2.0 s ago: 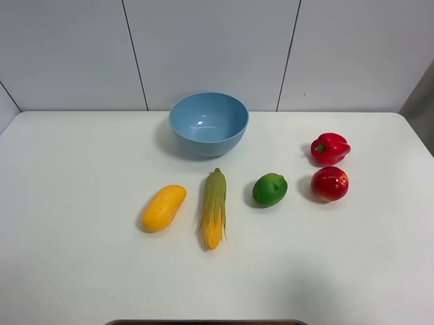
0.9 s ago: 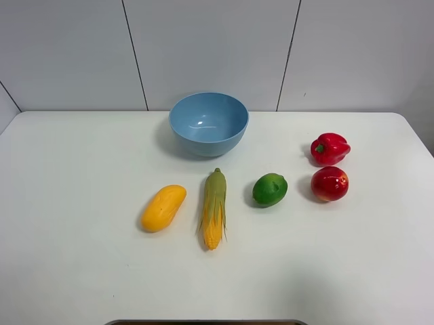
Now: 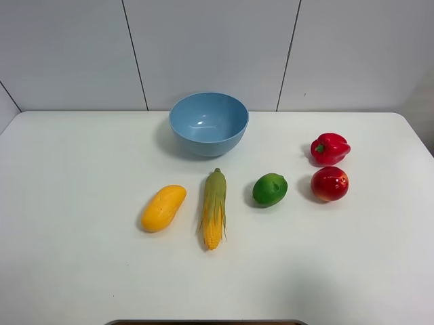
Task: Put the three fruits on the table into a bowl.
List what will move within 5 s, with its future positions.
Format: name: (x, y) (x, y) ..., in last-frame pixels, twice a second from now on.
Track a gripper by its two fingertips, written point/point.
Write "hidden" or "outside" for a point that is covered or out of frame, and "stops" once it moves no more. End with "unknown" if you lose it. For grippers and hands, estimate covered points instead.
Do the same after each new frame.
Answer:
black robot gripper: outside outside outside outside (403, 136)/(433, 138) (368, 100)/(433, 104) (341, 122)/(400, 122) (331, 149)/(383, 150) (322, 163)/(372, 163) (315, 176)/(363, 174) (312, 185)/(357, 181)

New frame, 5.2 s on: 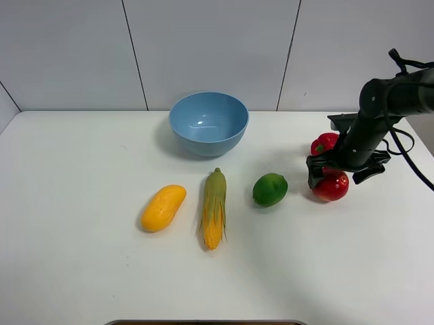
red apple: (330, 183) (330, 183) (330, 183) (329, 183) (329, 183) (330, 162) (332, 125) (334, 89) (307, 56) (257, 26) (224, 56)
black robot gripper: (311, 188)/(355, 183) (305, 195)/(348, 190) (304, 194)/(347, 189) (305, 196)/(345, 189) (307, 198)/(344, 190) (308, 177)/(346, 169) (310, 141)/(350, 135) (312, 106)/(353, 100) (285, 74)/(326, 68) (236, 46)/(275, 39) (206, 75)/(241, 67)

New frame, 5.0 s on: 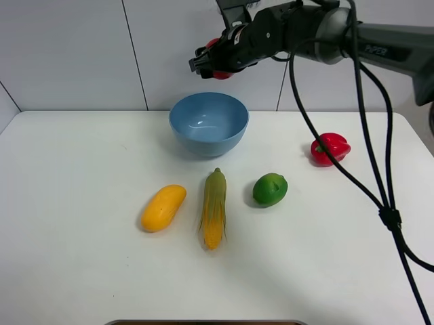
red apple: (222, 58) (212, 97) (212, 107) (211, 117) (210, 123) stops
black robot gripper: (204, 78)/(238, 70) (197, 115)/(227, 107) (196, 124)/(226, 116) (196, 133)/(225, 125) (195, 138)/(226, 129) (192, 132)/(231, 123) (194, 85)/(237, 73) (212, 60)/(265, 52) (237, 62)/(299, 62) (260, 97)/(325, 110) (264, 129)/(319, 156)

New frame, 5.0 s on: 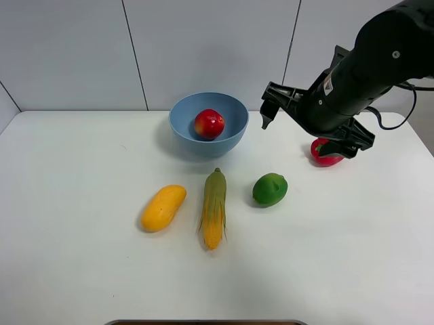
black robot gripper: (264, 129)/(319, 156) (255, 139)/(302, 173) (254, 155)/(298, 188) (258, 159)/(300, 192) (261, 158)/(301, 193) (260, 159)/(298, 196) (262, 160)/(299, 199) (267, 158)/(307, 194) (263, 163)/(301, 197) (254, 168)/(289, 200) (249, 178)/(283, 208)

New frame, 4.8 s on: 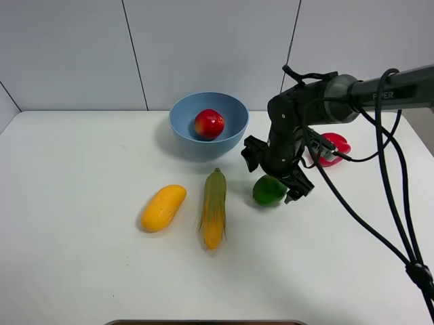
green lime: (270, 190) (270, 190) (270, 190) (267, 189) (267, 186) (279, 152) (271, 102) hidden hidden (244, 41) (241, 43)
black robot gripper: (251, 172)/(285, 203) (246, 184)/(281, 212) (246, 186)/(281, 213) (252, 188)/(275, 208) (250, 185)/(274, 205) (261, 151)/(290, 171) (250, 102)/(289, 122) (240, 75)/(285, 84) (230, 61)/(278, 61) (220, 58)/(266, 59) (215, 59)/(261, 61)

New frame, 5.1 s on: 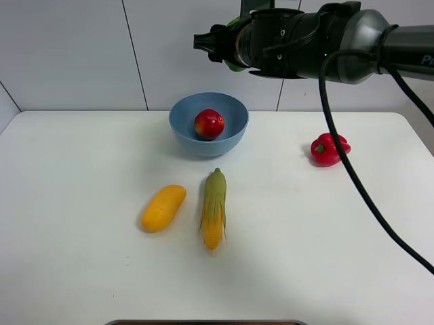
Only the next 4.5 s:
red apple: (209, 124) (209, 124) (209, 124) (209, 124) (209, 124) (209, 124) (209, 121) (208, 115) (200, 118) (195, 121)
green lime: (240, 44) (240, 47) (231, 61) (222, 76) (217, 87) (213, 97) (212, 112) (215, 129) (218, 132) (220, 132)
black robot gripper: (214, 60)/(260, 62) (215, 66)/(261, 63) (214, 86)/(252, 75) (209, 103)/(243, 88) (205, 112)/(237, 98) (201, 120)/(232, 108) (199, 128)/(231, 116) (195, 133)/(234, 120) (194, 123)/(235, 112) (193, 114)/(236, 105)

